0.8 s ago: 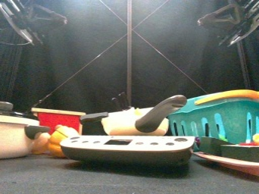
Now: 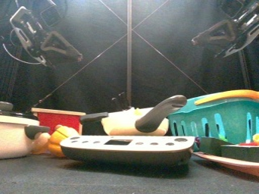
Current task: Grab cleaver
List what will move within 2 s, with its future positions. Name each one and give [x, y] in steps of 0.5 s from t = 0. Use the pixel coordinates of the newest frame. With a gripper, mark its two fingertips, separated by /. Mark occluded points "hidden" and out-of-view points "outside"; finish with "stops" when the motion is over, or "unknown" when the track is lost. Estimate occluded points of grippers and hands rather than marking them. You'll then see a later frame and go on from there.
left gripper: [82, 59]/[80, 58] [89, 80]/[91, 91] [96, 114]/[93, 118] [95, 121]/[93, 119] [94, 126]/[93, 120]
right gripper: [192, 41]/[194, 43] [189, 49]/[191, 51] [188, 51]/[190, 53] [188, 53]/[190, 54] [188, 54]/[190, 55]

